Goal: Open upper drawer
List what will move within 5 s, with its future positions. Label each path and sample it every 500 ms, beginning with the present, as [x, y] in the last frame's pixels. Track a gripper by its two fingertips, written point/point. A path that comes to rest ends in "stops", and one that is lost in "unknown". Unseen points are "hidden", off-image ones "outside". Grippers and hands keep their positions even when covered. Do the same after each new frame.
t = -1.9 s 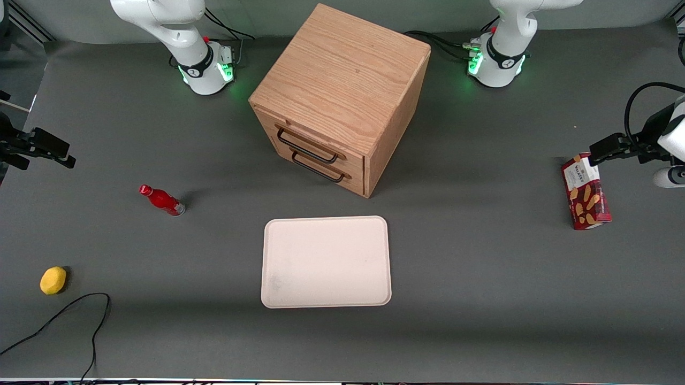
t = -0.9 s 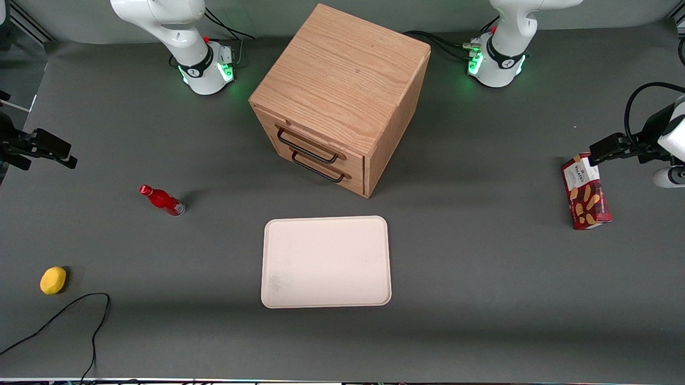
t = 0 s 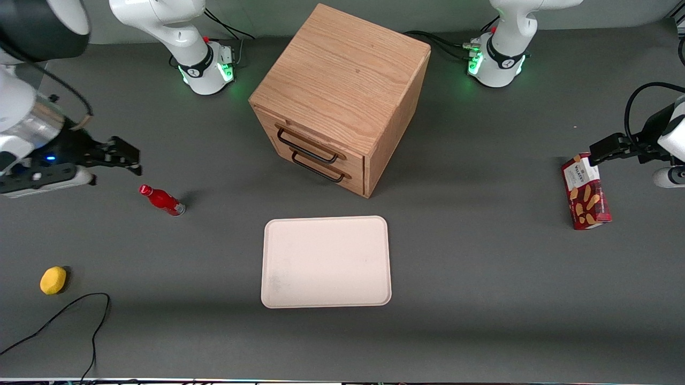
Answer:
gripper: [97, 181]/[139, 172] [154, 177]/[194, 161] [209, 162]/[246, 141] [244, 157]/[276, 133] [260, 167]/[290, 142] [268, 168]/[294, 140] [278, 163]/[301, 133] [279, 164]/[299, 132] [279, 165]/[297, 134] [280, 170]/[299, 140] [282, 173]/[300, 144]

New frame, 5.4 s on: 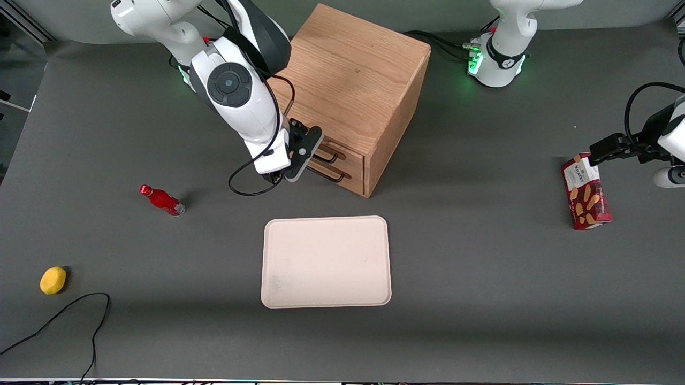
upper wooden drawer with black handle: [330, 106] [330, 106] [327, 109] [325, 113] [323, 118] [320, 123] [317, 128] [313, 134] [310, 139] [308, 144] [305, 150]
gripper: [283, 176]/[301, 147] [284, 179]/[303, 150] [286, 183]/[304, 155] [284, 185]/[303, 157] [280, 194]/[299, 166] [276, 203]/[296, 175] [273, 205]/[293, 177] [263, 214]/[283, 185] [261, 217]/[281, 189] [257, 220]/[278, 191] [252, 226]/[273, 198]

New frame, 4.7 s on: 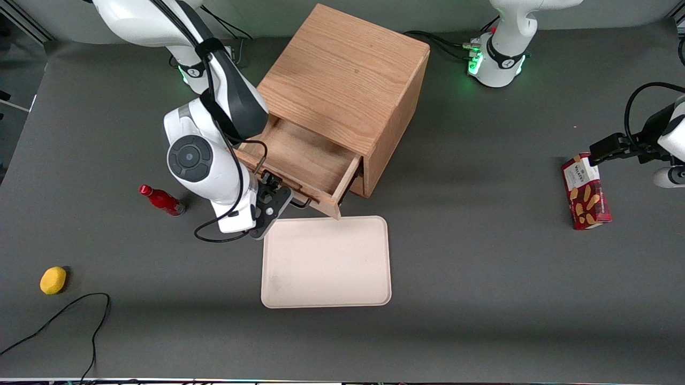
upper wooden drawer with black handle: [307, 145] [304, 151] [300, 157] [297, 162] [294, 167] [292, 172] [290, 176] [288, 179] stops
gripper: [255, 222]/[276, 194] [251, 227]/[272, 199] [243, 235]/[265, 207] [239, 239]/[262, 211] [234, 245]/[258, 217] [225, 251]/[250, 224] [224, 254]/[249, 227] [221, 259]/[246, 232] [219, 259]/[244, 232] [205, 254]/[232, 225] [173, 235]/[205, 205]

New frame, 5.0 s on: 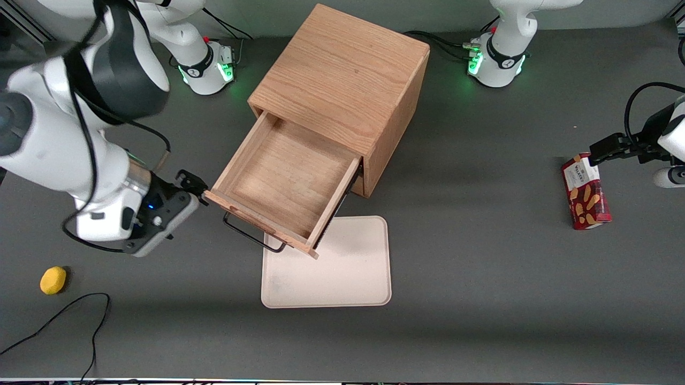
gripper: [172, 235]/[205, 204] [110, 217]/[153, 187] [50, 193]/[99, 177] [31, 170]/[77, 161] [19, 171]/[62, 166] [18, 171]/[60, 173] [22, 178]/[62, 181] [22, 177]/[63, 180] [22, 178]/[64, 179] [26, 177]/[68, 177] [33, 171]/[73, 171]

